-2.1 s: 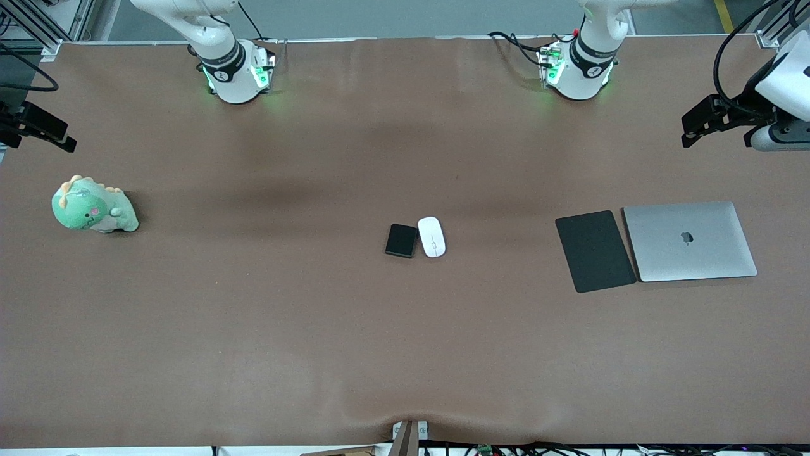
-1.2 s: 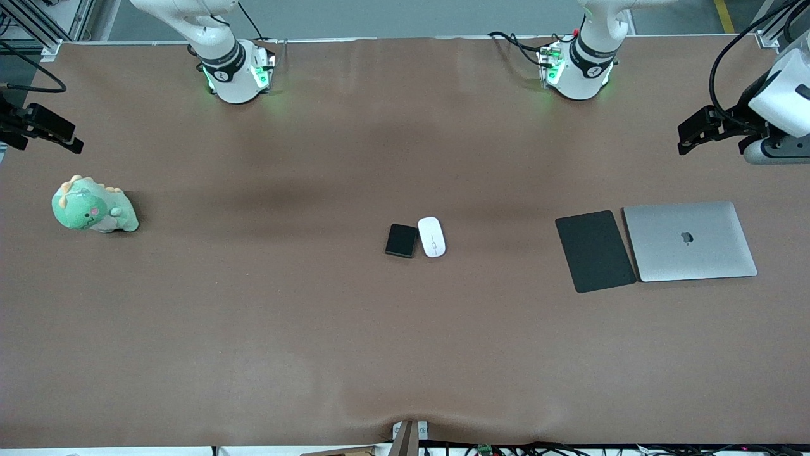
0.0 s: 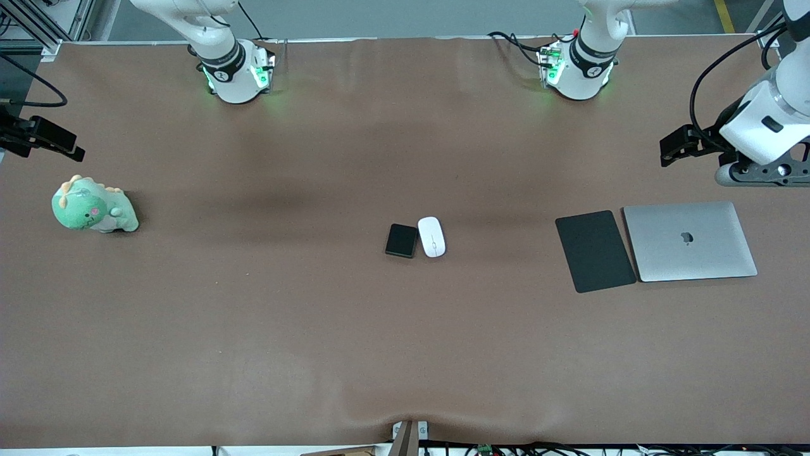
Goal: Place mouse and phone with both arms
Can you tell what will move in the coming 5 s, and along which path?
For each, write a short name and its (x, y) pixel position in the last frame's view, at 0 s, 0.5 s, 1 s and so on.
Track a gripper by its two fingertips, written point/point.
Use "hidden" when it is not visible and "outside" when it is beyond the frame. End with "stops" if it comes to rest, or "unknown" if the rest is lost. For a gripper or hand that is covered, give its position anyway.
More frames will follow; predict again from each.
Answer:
robot's left gripper: (665, 162)/(719, 162) (658, 169)/(710, 169) (654, 169)/(707, 170) (654, 169)/(706, 170) (651, 171)/(702, 173) (639, 180)/(688, 181) (591, 214)/(635, 214) (517, 230)/(557, 229) (459, 242)/(494, 238) (428, 246)/(462, 242) (420, 248)/(451, 243)
robot's right gripper: (31, 153)/(81, 157) (31, 153)/(81, 157) (31, 155)/(80, 159) (32, 156)/(82, 161) (34, 158)/(83, 162) (35, 159)/(84, 163) (36, 159)/(85, 164) (68, 172)/(116, 173) (96, 182)/(140, 182) (129, 202)/(171, 199) (183, 220)/(222, 214)

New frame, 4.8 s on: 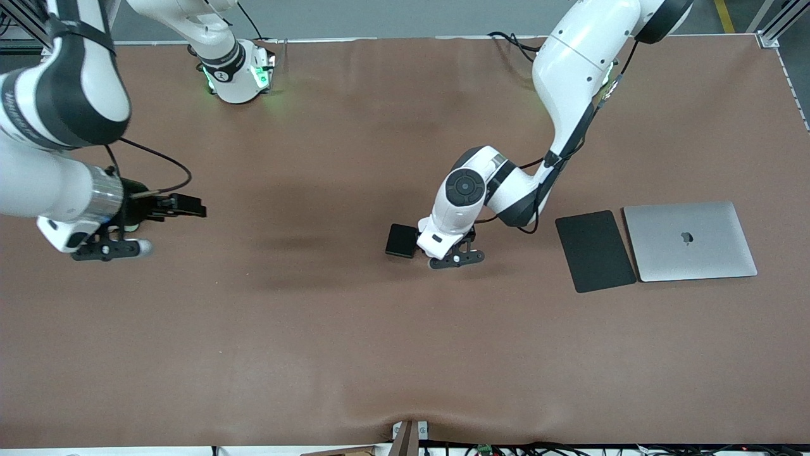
robot's left gripper: (423, 249)/(455, 244) (419, 247)/(448, 242) (419, 245)/(447, 241) (421, 244)/(442, 241) (436, 246)/(457, 243) (490, 249)/(514, 247) (560, 244)/(584, 242) (589, 250)/(613, 248) (582, 253)/(604, 251) (584, 256)/(606, 254) (590, 257)/(612, 255)
robot's right gripper: (164, 216)/(203, 212) (200, 216)/(240, 211) (243, 200)/(284, 200) (259, 194)/(300, 195) (261, 196)/(303, 196) (303, 200)/(344, 201) (342, 209)/(380, 211) (373, 217)/(408, 220) (381, 235)/(415, 239) (381, 243)/(414, 246) (379, 244)/(411, 252)

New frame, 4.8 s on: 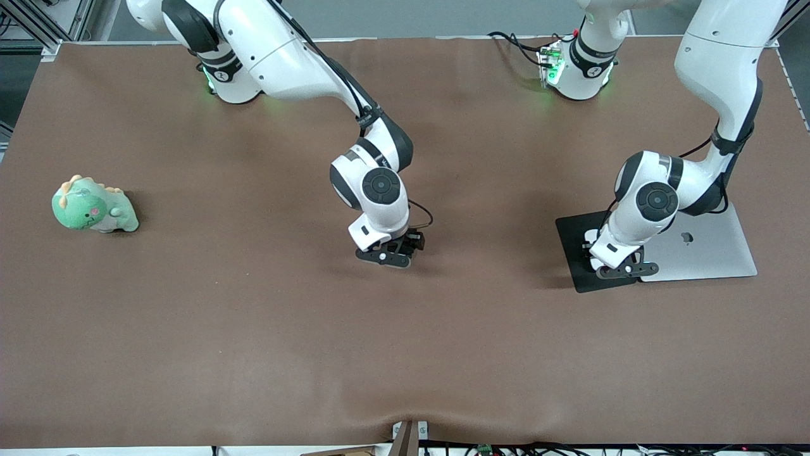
small black phone: (401, 241) (401, 241) (401, 241) (401, 243) (383, 251) (327, 262) (251, 274) (192, 263) (173, 255) (159, 247) (151, 242)
robot's left gripper: (589, 257)/(611, 255) (589, 258)/(618, 255) (590, 263)/(625, 260) (599, 245)/(642, 241) (614, 226)/(662, 217) (653, 212)/(706, 205) (693, 200)/(752, 196) (706, 154)/(768, 150) (701, 142)/(761, 138) stops
robot's right gripper: (379, 243)/(411, 248) (383, 245)/(414, 254) (384, 244)/(414, 253) (386, 246)/(411, 253) (371, 256)/(397, 264) (310, 274)/(338, 281) (235, 288)/(264, 292) (176, 276)/(205, 277) (141, 265)/(169, 264) (137, 256)/(164, 255) (133, 250)/(159, 250)

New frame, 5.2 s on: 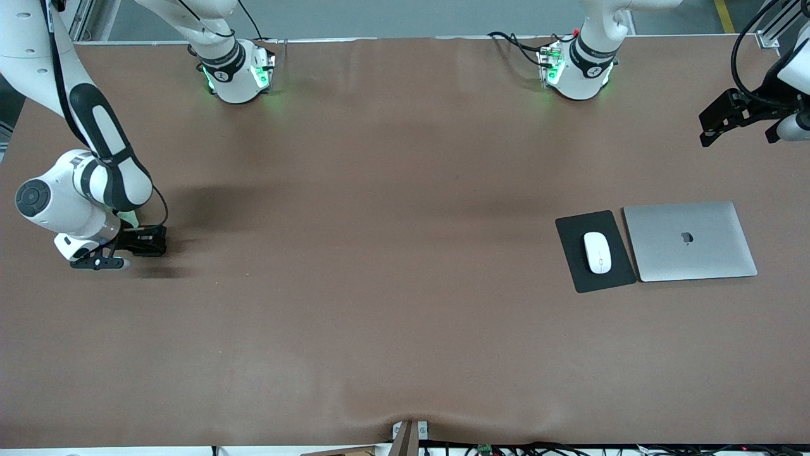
robot's left gripper: (705, 143)/(766, 139) (705, 143)/(766, 139) (708, 143)/(769, 139) (710, 142)/(771, 138) (704, 142)/(766, 138) (696, 142)/(757, 139) (693, 141)/(754, 139) (692, 140)/(753, 138) (691, 139)/(752, 137) (686, 139)/(745, 137) (681, 137)/(737, 136)
robot's right gripper: (134, 249)/(160, 249) (136, 248)/(162, 248) (125, 255)/(157, 255) (104, 258)/(142, 253) (99, 219)/(144, 213) (53, 180)/(102, 174) (29, 144)/(80, 143) (28, 139)/(80, 141) stops

